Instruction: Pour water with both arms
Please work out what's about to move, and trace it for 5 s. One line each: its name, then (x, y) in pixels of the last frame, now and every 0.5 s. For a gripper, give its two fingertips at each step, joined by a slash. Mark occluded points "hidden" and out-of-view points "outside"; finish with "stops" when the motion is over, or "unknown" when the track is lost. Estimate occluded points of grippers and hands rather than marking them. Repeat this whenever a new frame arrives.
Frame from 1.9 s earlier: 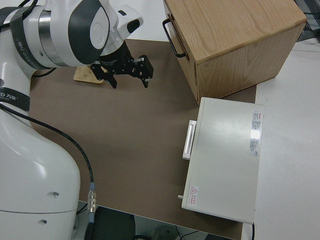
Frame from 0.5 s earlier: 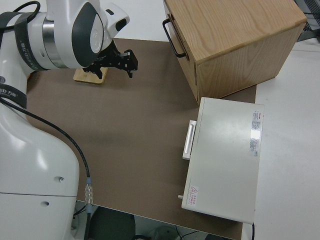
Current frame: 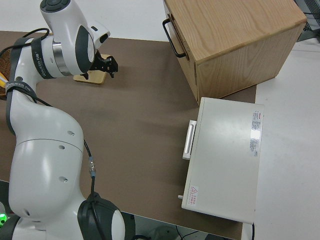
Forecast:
pink mug: hidden hidden hidden hidden hidden hidden hidden (95, 44) (106, 46) (108, 56) (100, 72)
robot's right gripper: (112, 76)/(89, 78) (106, 66)/(84, 68) (105, 53)/(85, 58) (102, 42)/(88, 47) (96, 43)/(94, 44) (96, 44)/(94, 44) (97, 43)/(96, 44) (102, 42)/(101, 43) (113, 43)/(112, 44) (129, 53)/(127, 53) (122, 77)/(121, 78)

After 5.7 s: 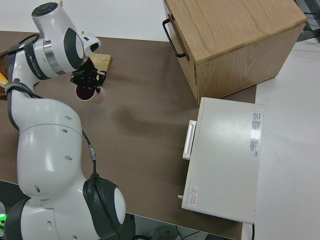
pink mug: (90, 93) (64, 99) (46, 103) (40, 104) (37, 105) stops
robot's left gripper: outside outside outside outside outside outside outside outside (10, 118)/(0, 115) (16, 121)/(6, 117) (14, 123)/(5, 119)
robot's right gripper: (82, 97)/(80, 97) (58, 106)/(56, 106) (41, 106)/(40, 105) (38, 110)/(36, 110) (43, 111)/(31, 104) (46, 102)/(28, 93) (57, 88)/(38, 80) (87, 79)/(64, 75) (116, 76)/(90, 74) (130, 77)/(103, 73) (139, 77)/(112, 72)

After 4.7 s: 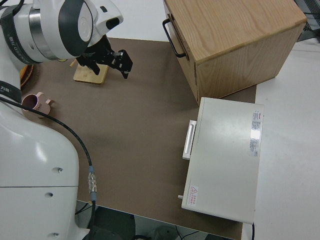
robot's left gripper: (14, 123)/(5, 119) (15, 121)/(5, 117) (17, 120)/(7, 116) (15, 119)/(5, 116) (15, 119)/(5, 115) (14, 119)/(5, 115) (14, 119)/(4, 115) (14, 119)/(4, 115) (13, 118)/(3, 114) (13, 112)/(4, 109) (14, 114)/(4, 110)
robot's right gripper: (135, 77)/(108, 72) (137, 77)/(111, 72) (137, 77)/(111, 72) (138, 77)/(112, 72) (145, 78)/(118, 72) (147, 78)/(120, 72) stops

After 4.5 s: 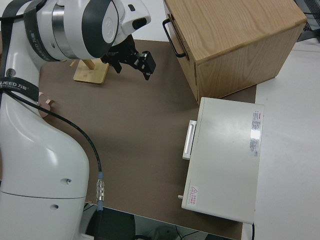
robot's left gripper: (13, 113)/(3, 109) (14, 114)/(5, 110) (6, 107)/outside outside outside outside outside outside outside outside outside

